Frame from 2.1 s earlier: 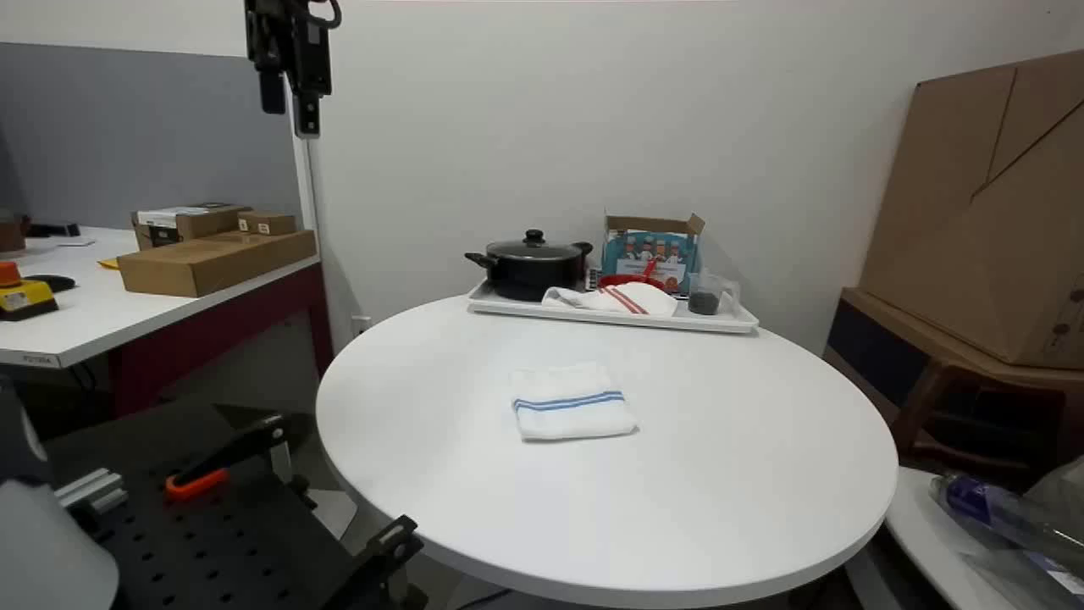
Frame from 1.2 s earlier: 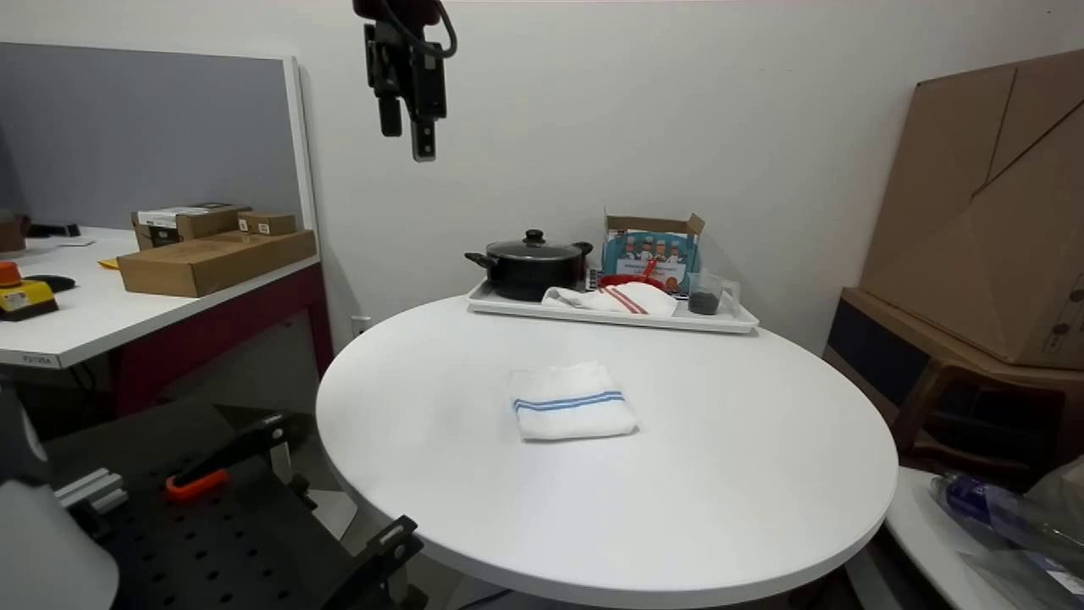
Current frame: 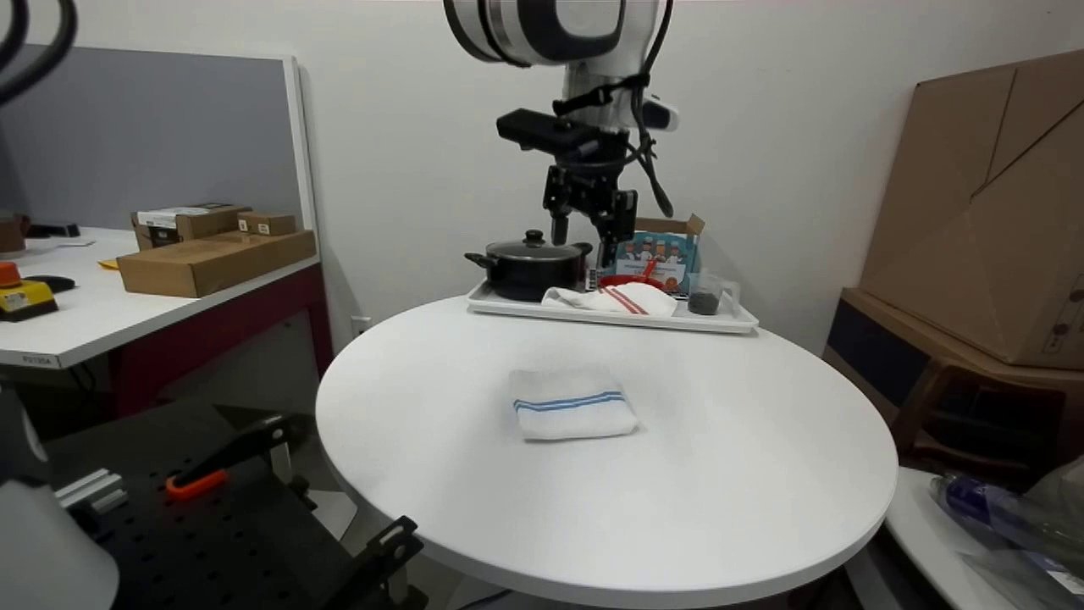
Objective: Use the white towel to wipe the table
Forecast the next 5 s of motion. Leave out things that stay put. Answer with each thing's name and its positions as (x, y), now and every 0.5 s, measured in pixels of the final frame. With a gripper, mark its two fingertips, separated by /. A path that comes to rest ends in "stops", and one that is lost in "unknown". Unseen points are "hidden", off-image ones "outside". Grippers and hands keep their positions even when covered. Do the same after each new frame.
white towel with blue stripes: (572, 402) (572, 402) (572, 402) (574, 402) (578, 401) (592, 408) (631, 434) (673, 461) (721, 483) (656, 447) (566, 420)
gripper: (603, 269)/(561, 247) (602, 330)/(561, 307) (587, 379)/(547, 355) (581, 409)/(549, 391) (577, 399)/(570, 395) (581, 402)/(577, 400) (624, 427)/(619, 424) (666, 457)/(661, 453) (727, 478)/(722, 474) (648, 442)/(643, 439) (517, 388)/(513, 386)

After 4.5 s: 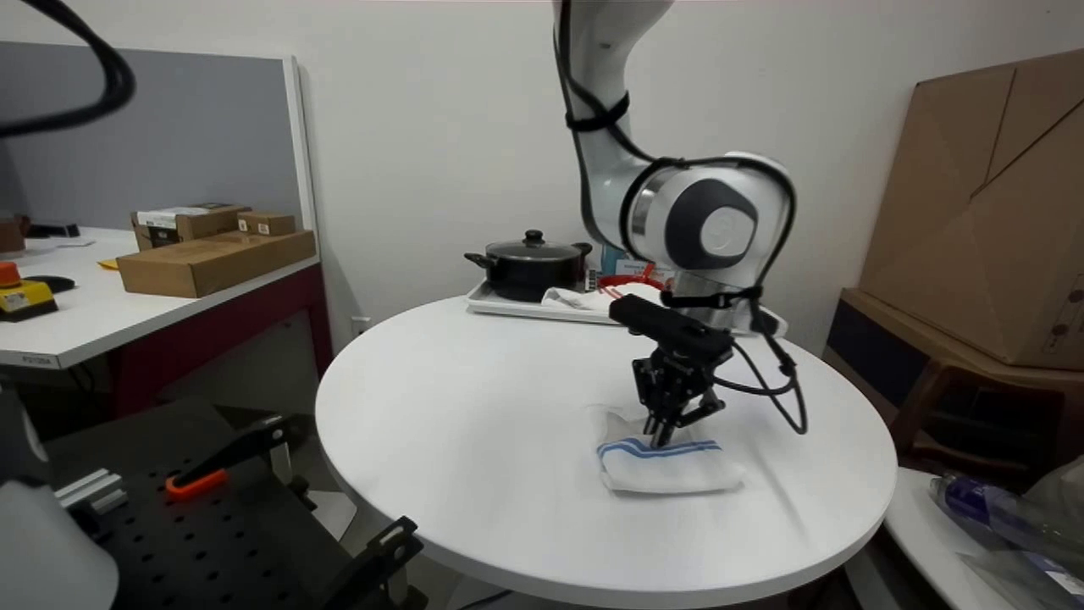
white towel with blue stripes: (662, 449) (572, 422) (482, 394) (420, 376) (437, 373) (499, 370) (565, 374) (554, 377) (483, 375) (427, 369) (392, 361)
gripper: (657, 446)/(653, 443) (525, 390)/(521, 388) (442, 375)/(438, 374) (425, 372)/(421, 372) (430, 371)/(426, 371) (507, 367)/(503, 366) (579, 362)/(575, 362) (579, 381)/(576, 381) (495, 376)/(492, 375) (431, 365)/(426, 365) (400, 356)/(395, 357)

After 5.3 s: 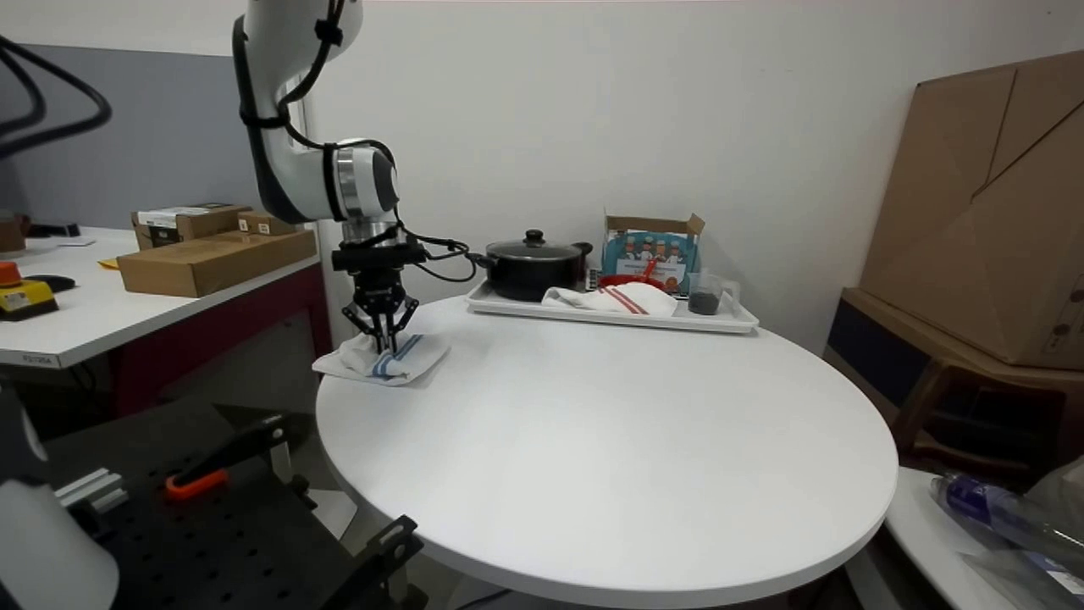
white towel with blue stripes: (381, 358) (370, 367) (409, 393) (452, 421) (508, 445) (575, 466) (640, 482) (689, 463) (739, 444) (755, 436) (740, 418)
gripper: (392, 354)/(388, 355) (383, 363)/(378, 363) (379, 389)/(374, 389) (426, 412)/(421, 412) (538, 443)/(532, 443) (604, 470)/(598, 470) (643, 479)/(638, 477) (727, 464)/(721, 460) (741, 426)/(735, 423) (754, 436)/(749, 433) (745, 416)/(741, 413)

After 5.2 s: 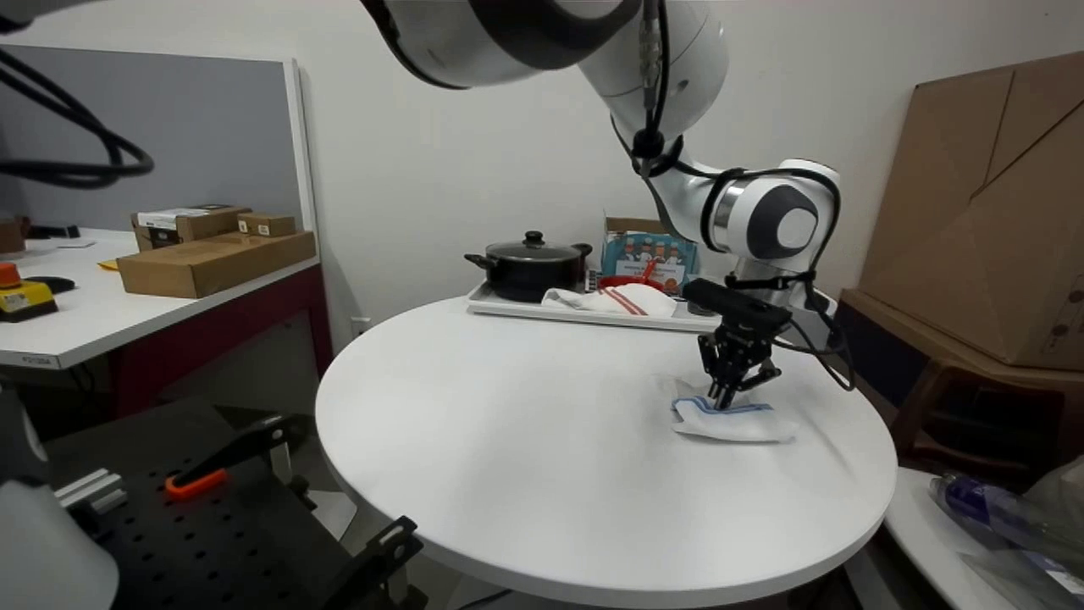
white towel with blue stripes: (725, 408) (653, 381) (557, 368) (450, 370) (360, 382) (368, 399) (406, 390) (479, 394) (514, 402) (482, 418) (474, 431)
gripper: (721, 410)/(717, 408) (651, 382)/(648, 381) (561, 364)/(558, 363) (459, 365)/(455, 364) (367, 376)/(363, 376) (370, 380)/(365, 381) (463, 344)/(459, 345) (529, 340)/(524, 340) (546, 348)/(541, 348) (463, 380)/(458, 380) (469, 403)/(464, 402)

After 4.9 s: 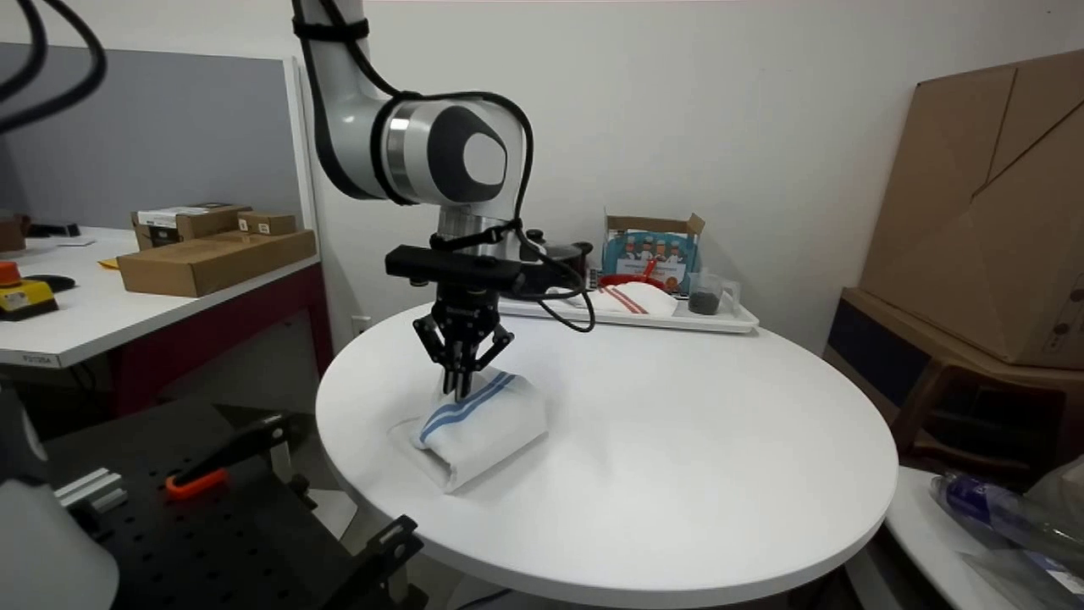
white towel with blue stripes: (471, 429) (481, 437) (487, 442) (485, 445) (521, 442) (577, 433) (625, 426) (618, 432) (560, 428) (481, 407) (481, 385)
gripper: (460, 398)/(455, 397) (505, 415)/(483, 410) (510, 418)/(506, 417) (505, 440)/(499, 439) (530, 433)/(525, 434) (606, 412)/(600, 413) (665, 397)/(659, 398) (645, 429)/(639, 430) (575, 427)/(570, 427) (493, 404)/(487, 404) (495, 381)/(490, 381)

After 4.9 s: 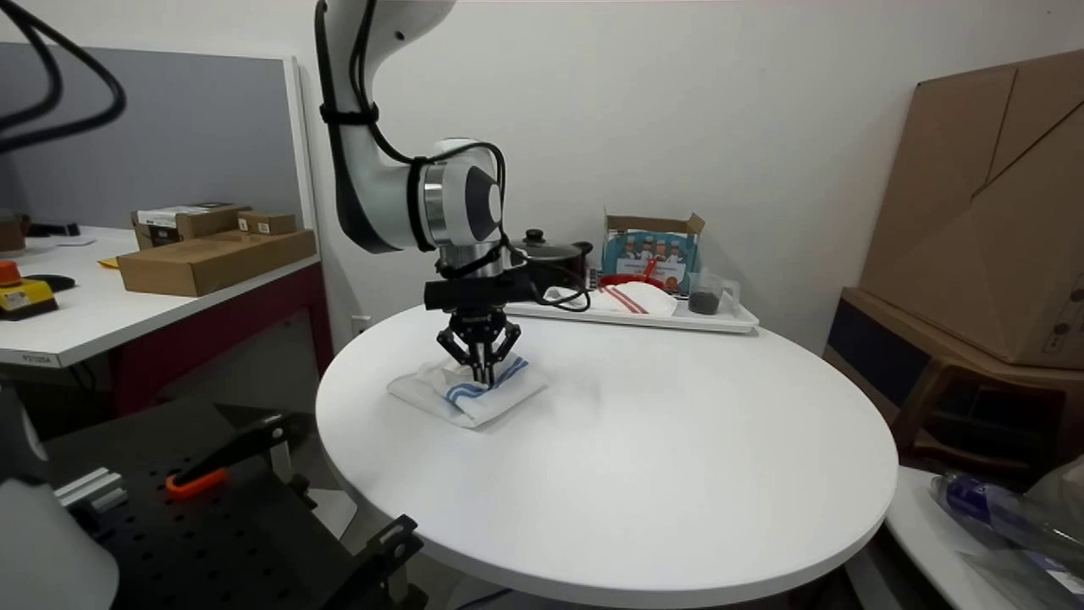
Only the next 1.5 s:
white towel with blue stripes: (468, 388) (518, 378) (548, 382) (557, 383)
gripper: (487, 387)/(482, 387) (550, 369)/(545, 369) (602, 387)/(573, 381) (559, 338)/(506, 309)

